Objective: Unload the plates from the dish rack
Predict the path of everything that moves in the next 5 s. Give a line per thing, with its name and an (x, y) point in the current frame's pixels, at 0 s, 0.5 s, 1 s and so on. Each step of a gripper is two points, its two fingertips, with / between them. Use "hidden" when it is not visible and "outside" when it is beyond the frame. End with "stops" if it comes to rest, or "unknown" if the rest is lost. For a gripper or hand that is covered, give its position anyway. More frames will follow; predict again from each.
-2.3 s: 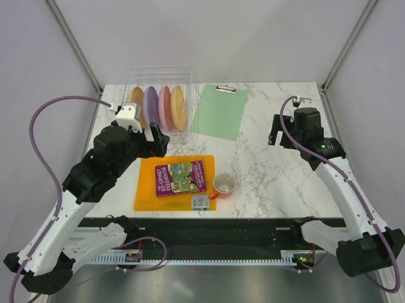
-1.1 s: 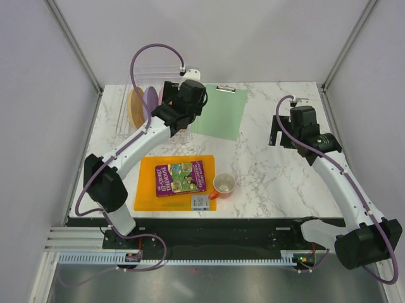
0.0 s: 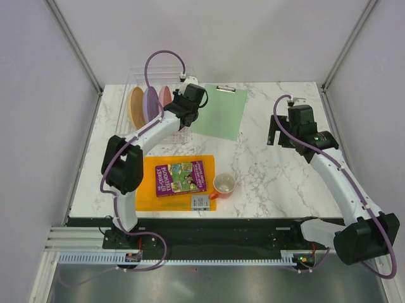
yellow plate: hidden hidden (196, 90) (224, 113) (237, 131) (247, 126) (266, 130) (271, 142) (270, 139) (272, 134) (272, 134)
robot's left gripper: (174, 108)/(177, 108) (169, 97)/(171, 97) (174, 82)/(177, 83) (212, 128)/(215, 128) (216, 131)/(219, 131) (211, 134)/(220, 132) (185, 131)/(203, 130) (160, 127)/(181, 127) (155, 129)/(177, 129) (150, 128)/(173, 128) (153, 111)/(175, 112)
robot's right gripper: (270, 138)/(293, 140) (269, 140)/(292, 142) (263, 140)/(285, 141) (252, 130)/(270, 132) (251, 135)/(265, 137) (256, 136)/(256, 136) (292, 132)/(292, 132) (289, 154)/(289, 154) (287, 143)/(288, 143) (287, 136)/(303, 146) (290, 116)/(310, 125)

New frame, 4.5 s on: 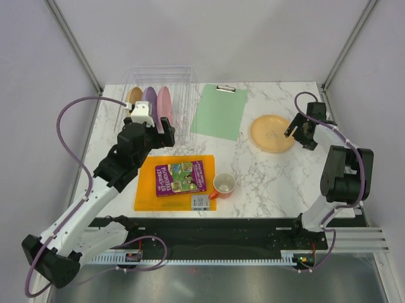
pink plate: (165, 108) hidden hidden hidden (161, 104) (159, 96) (183, 87) (223, 110) (236, 118) (238, 122) (242, 125)
robot's left gripper: (150, 128)/(173, 128) (153, 111)/(175, 112) (154, 103)/(171, 104) (158, 106)/(162, 106) (155, 105)/(155, 105) (155, 86)/(155, 86) (168, 82)/(168, 82) (199, 94)/(199, 94) (212, 110)/(212, 110) (207, 116)/(207, 116) (217, 117)/(217, 117)
robot's right gripper: (287, 136)/(303, 146) (290, 116)/(310, 125) (289, 125)/(310, 133) (288, 127)/(308, 135) (286, 130)/(306, 138) (285, 130)/(305, 138) (283, 130)/(303, 137) (270, 128)/(289, 133) (262, 127)/(278, 132) (266, 125)/(284, 129) (257, 128)/(267, 131)

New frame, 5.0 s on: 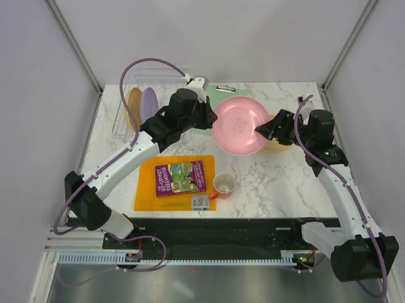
pink plate: (240, 126) (264, 117) (280, 117) (279, 128) (274, 132) stops
purple plate: (149, 110) (149, 110) (149, 110) (149, 110) (149, 110) (149, 110) hidden hidden hidden (147, 98) (142, 90)
robot's left gripper: (216, 117)/(216, 117) (209, 122)/(228, 125) (165, 126)/(189, 128) (151, 129)/(176, 130) (148, 130)/(173, 130) (148, 131)/(172, 131) (134, 111)/(158, 110) (132, 106)/(151, 107) (139, 109)/(143, 109) (139, 101)/(139, 101) (136, 91)/(136, 91)
robot's right gripper: (257, 128)/(269, 132) (269, 126)/(270, 127) (301, 128)/(303, 129) (293, 135)/(294, 136) (287, 134)/(294, 141) (281, 131)/(293, 140) (285, 118)/(305, 124) (285, 124)/(305, 130) (283, 127)/(302, 133) (281, 129)/(301, 135) (280, 130)/(299, 135)

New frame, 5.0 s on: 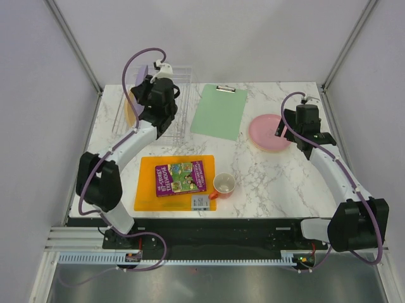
purple plate: (141, 90) (187, 107) (227, 121) (238, 120) (267, 111) (282, 118) (276, 124) (272, 130) stops
robot's left gripper: (135, 89)/(135, 89) (169, 91)/(169, 91) (207, 118)/(207, 118) (221, 116)/(221, 116) (199, 123)/(216, 124) (150, 126)/(174, 128) (142, 130)/(167, 131) (142, 132)/(166, 133) (140, 131)/(165, 132) (121, 113)/(145, 114) (112, 107)/(134, 108)
robot's right gripper: (280, 130)/(299, 135) (273, 117)/(292, 121) (260, 119)/(275, 120) (256, 128)/(257, 128) (277, 115)/(280, 116) (293, 127)/(296, 128) (285, 134)/(287, 136) (279, 132)/(289, 142) (287, 128)/(301, 138) (284, 122)/(301, 130) (282, 127)/(299, 135)

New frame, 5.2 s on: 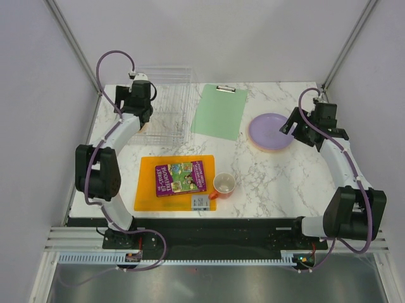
yellow plate: (134, 110) hidden hidden (132, 100) (143, 94) (180, 103) (211, 112) (225, 120) (240, 124) (270, 120) (280, 121)
robot's left gripper: (115, 106)/(134, 107) (121, 108)/(124, 108) (122, 108)/(122, 108) (123, 98)/(123, 98) (123, 88)/(123, 88) (155, 100)/(155, 100) (187, 110)/(187, 110) (202, 117)/(202, 117) (199, 123)/(211, 124) (172, 139)/(192, 139) (162, 136)/(182, 137)
robot's right gripper: (281, 130)/(298, 138) (280, 131)/(297, 139) (279, 132)/(296, 140) (279, 132)/(295, 140) (278, 131)/(296, 138) (275, 124)/(293, 129) (256, 123)/(271, 124) (241, 128)/(253, 127) (250, 127)/(252, 127) (281, 112)/(284, 113) (286, 127)/(288, 129)

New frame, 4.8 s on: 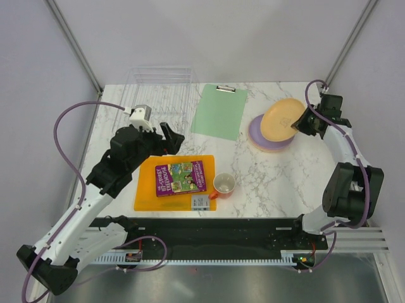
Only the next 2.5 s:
yellow plate: (283, 120) (275, 124) (272, 128) stops
robot's left gripper: (163, 136)/(183, 136) (162, 141)/(182, 142) (162, 141)/(182, 142) (161, 141)/(181, 142) (157, 136)/(179, 139) (143, 127)/(167, 132)
robot's right gripper: (293, 126)/(295, 127) (282, 131)/(284, 133) (277, 128)/(286, 136) (284, 119)/(299, 128) (269, 119)/(289, 123) (284, 128)/(309, 131)

